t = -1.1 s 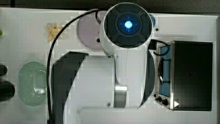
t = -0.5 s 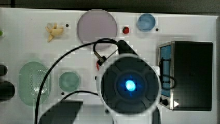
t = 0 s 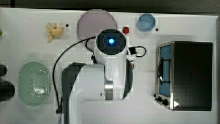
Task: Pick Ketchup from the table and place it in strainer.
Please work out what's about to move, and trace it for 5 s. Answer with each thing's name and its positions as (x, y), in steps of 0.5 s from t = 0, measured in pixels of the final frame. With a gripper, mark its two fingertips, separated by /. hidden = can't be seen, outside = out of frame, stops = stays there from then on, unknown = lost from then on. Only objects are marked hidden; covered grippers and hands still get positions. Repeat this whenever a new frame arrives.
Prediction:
red ketchup bottle: hidden hidden (103, 74) (103, 74) (103, 74) hidden hidden (52, 79) (37, 84) (39, 83) hidden
gripper: (117, 72)/(100, 63) (114, 71)/(98, 70) (113, 65)/(98, 66) (111, 73)/(98, 74) (111, 71)/(101, 72) (108, 67)/(96, 69) (87, 64)/(73, 65) (55, 81)/(42, 81) (33, 85)/(19, 84) (41, 87)/(24, 84) (55, 85)/(38, 81)

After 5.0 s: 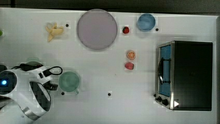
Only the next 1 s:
gripper: (53, 86)/(37, 81) (84, 73)/(67, 61) (131, 83)/(118, 63)

